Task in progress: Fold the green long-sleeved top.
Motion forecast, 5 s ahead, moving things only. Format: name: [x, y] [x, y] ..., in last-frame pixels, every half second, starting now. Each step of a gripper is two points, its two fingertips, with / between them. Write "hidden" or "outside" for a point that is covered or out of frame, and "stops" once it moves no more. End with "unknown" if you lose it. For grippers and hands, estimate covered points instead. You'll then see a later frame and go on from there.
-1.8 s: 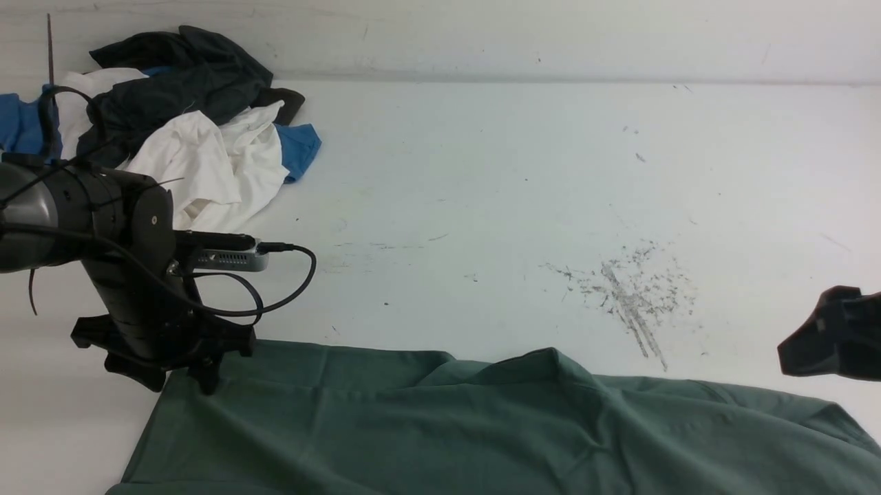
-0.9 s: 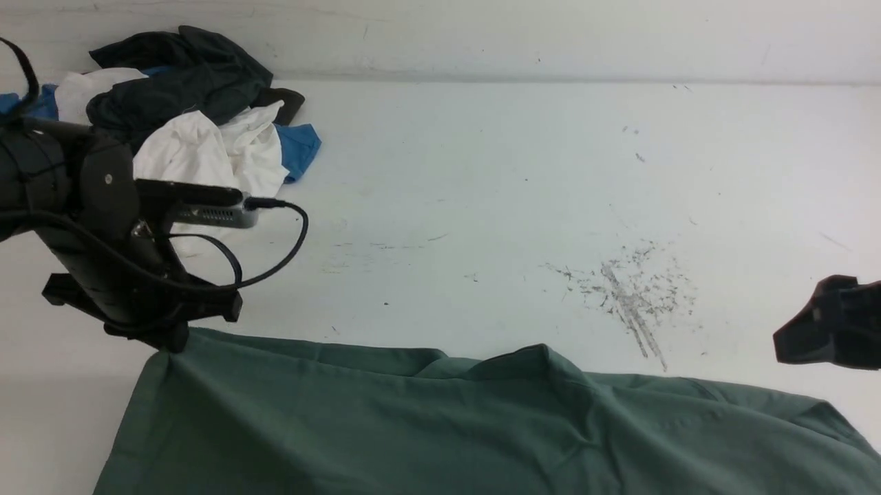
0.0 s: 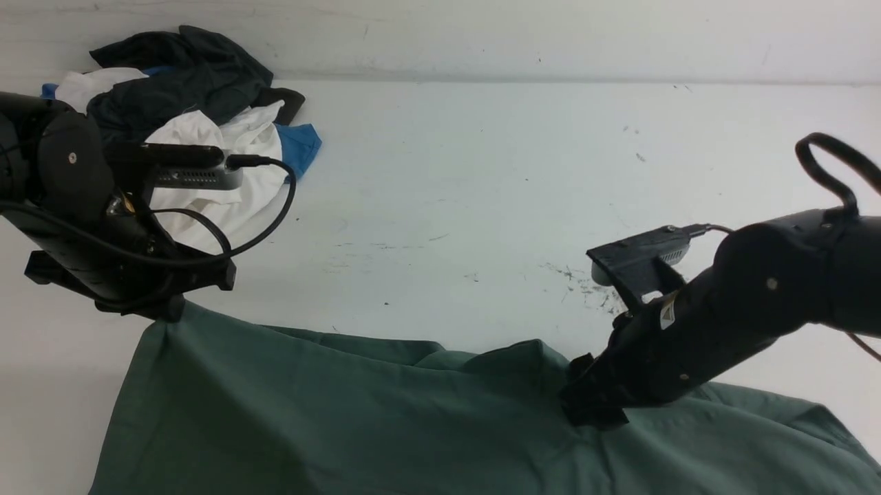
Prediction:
green long-sleeved top: [427, 421] [391, 401] [388, 385] [405, 389] [407, 395] [404, 394] [401, 393] [401, 393] [404, 392] [479, 374] [490, 377]
robot's left gripper: [170, 310]/[174, 310] [160, 243]/[165, 243] [139, 230]/[144, 230] [141, 255]/[145, 255] [124, 263]/[142, 263] [84, 236]/[108, 238] [68, 244]/[118, 249] [188, 300]/[190, 300] stops
robot's right gripper: [577, 410]/[621, 389] [590, 346]/[592, 345] [594, 339]/[596, 339] [570, 310]/[572, 309] [591, 314]/[624, 299] [739, 298]/[780, 287] [678, 345]/[715, 335] [671, 371]/[708, 361] [692, 367]/[693, 366] [748, 304]/[750, 304] [790, 322]/[800, 321]

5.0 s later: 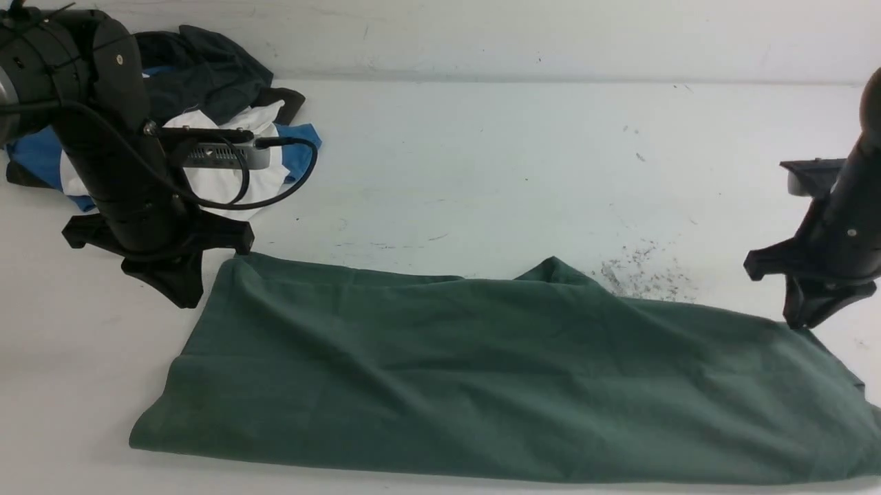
green long-sleeved top: [490, 377] [490, 377] [490, 377] [490, 377] [479, 384] [479, 384] [479, 384] [479, 384] [479, 384] [503, 385] [590, 370]
robot's left gripper: [191, 300]/[192, 300] [188, 298]/[189, 298] [231, 362]/[232, 362] [197, 438]/[198, 438] [185, 430]/[187, 430] [226, 320]/[228, 320] [229, 318]/[230, 318] [219, 393]/[220, 393] [221, 391]/[222, 391] [220, 390]/[221, 390] [183, 340]/[184, 340]
robot's right gripper: [790, 322]/[800, 321] [777, 239]/[807, 240] [790, 359]/[791, 359] [816, 456]/[816, 456] [843, 433]/[844, 433] [794, 294]/[795, 294] [809, 286]/[816, 286] [850, 353]/outside [806, 407]/outside [830, 408]/[837, 409] outside

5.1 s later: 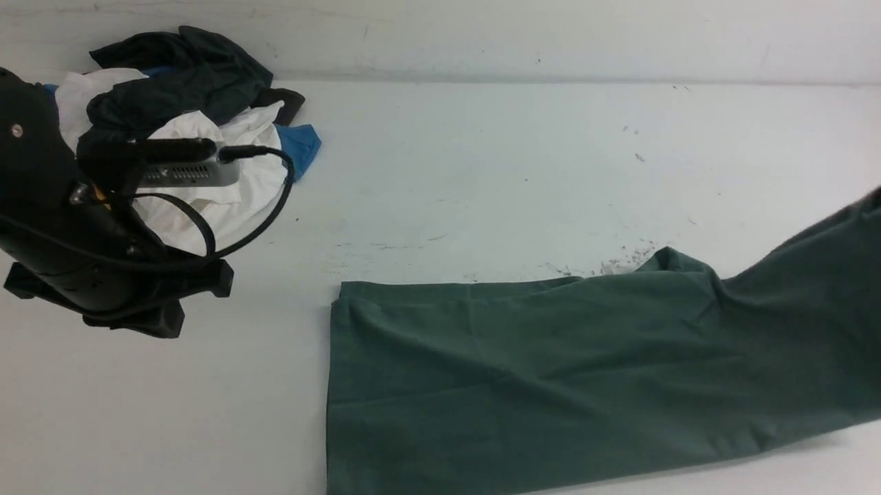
green long-sleeved top: [608, 366] [534, 377] [468, 393] [455, 388] [442, 383] [432, 380] [432, 380] [432, 380] [432, 380] [426, 374] [421, 371]
robot's left gripper: [174, 327]/[175, 327] [159, 332]/[160, 332] [155, 335]/[156, 335] [155, 335]/[156, 335] [155, 335]/[157, 335] [207, 307]/[208, 307] [309, 281]/[333, 282] [328, 319]/[367, 325] [349, 349]/[365, 351] [355, 288]/[357, 289] [328, 271]/[341, 273]
robot's right gripper: outside [555, 257]/[562, 258] [362, 350]/[370, 350] [313, 327]/[331, 328] [286, 293]/[341, 293] [636, 171]/[641, 170] [705, 299]/[705, 299] [703, 300]/[703, 300] [697, 296]/[697, 296] [692, 290]/[692, 289] [679, 270]/[679, 270]

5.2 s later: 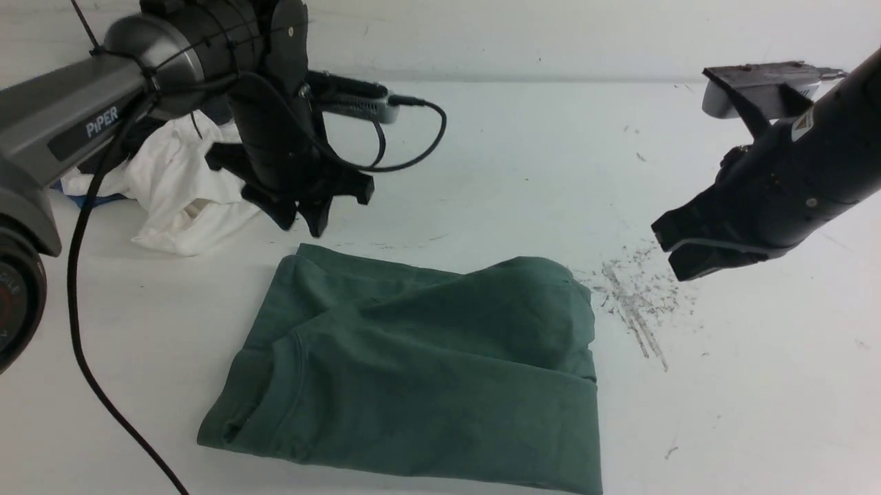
green long-sleeved top: [420, 371] [420, 371] [421, 371] [423, 371] [439, 369] [454, 365] [466, 358] stops
robot's left gripper: [294, 225]/[320, 232] [438, 280]/[439, 280] [507, 430]/[508, 431] [521, 454]/[522, 455] [547, 469]/[548, 470] outside [535, 397]/[536, 397] [429, 299]/[430, 299] [396, 354]/[397, 354] [394, 335]/[395, 335] [381, 244]/[382, 244]
robot's right gripper: [681, 267]/[683, 267] [674, 253]/[705, 255] [574, 305]/[605, 315] [577, 311]/[580, 312] [587, 280]/[588, 280] [595, 260]/[597, 260] [604, 268]/[623, 270] [648, 272]/[662, 271] [603, 359]/[603, 359] [607, 240]/[607, 240] [591, 266]/[591, 266]

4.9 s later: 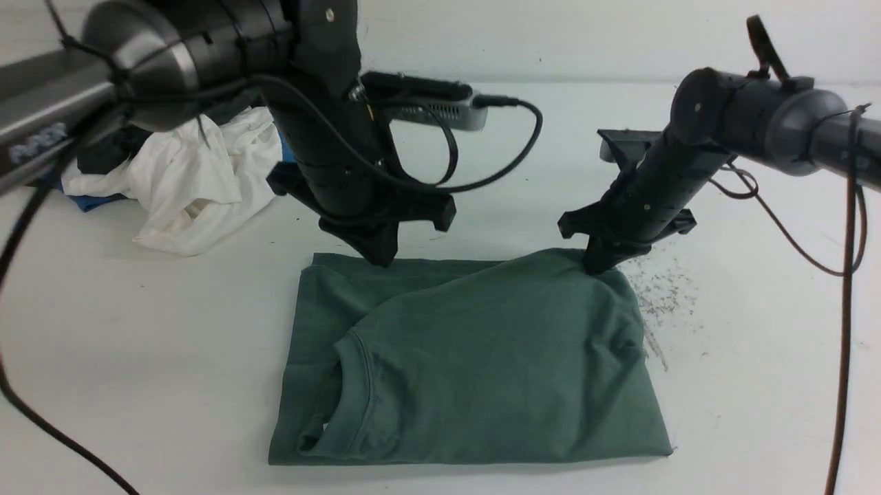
robot's left gripper: [386, 262]/[387, 262] [317, 150]/[318, 150] [209, 291]/[211, 291] [69, 323]/[71, 324] [8, 315]/[10, 315] [11, 210]/[13, 211] [45, 196]/[47, 197] [48, 195]/[50, 195] [44, 192]/[46, 193] outside outside
robot's right gripper: [589, 265]/[590, 265] [632, 176]/[632, 176] outside outside outside outside outside outside outside outside outside

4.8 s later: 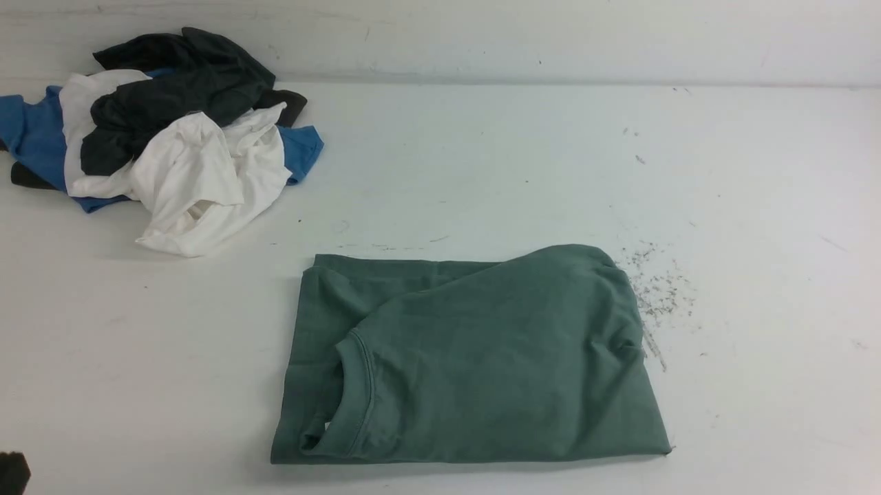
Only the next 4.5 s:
robot's left gripper: [12, 465]/[14, 465] outside stops

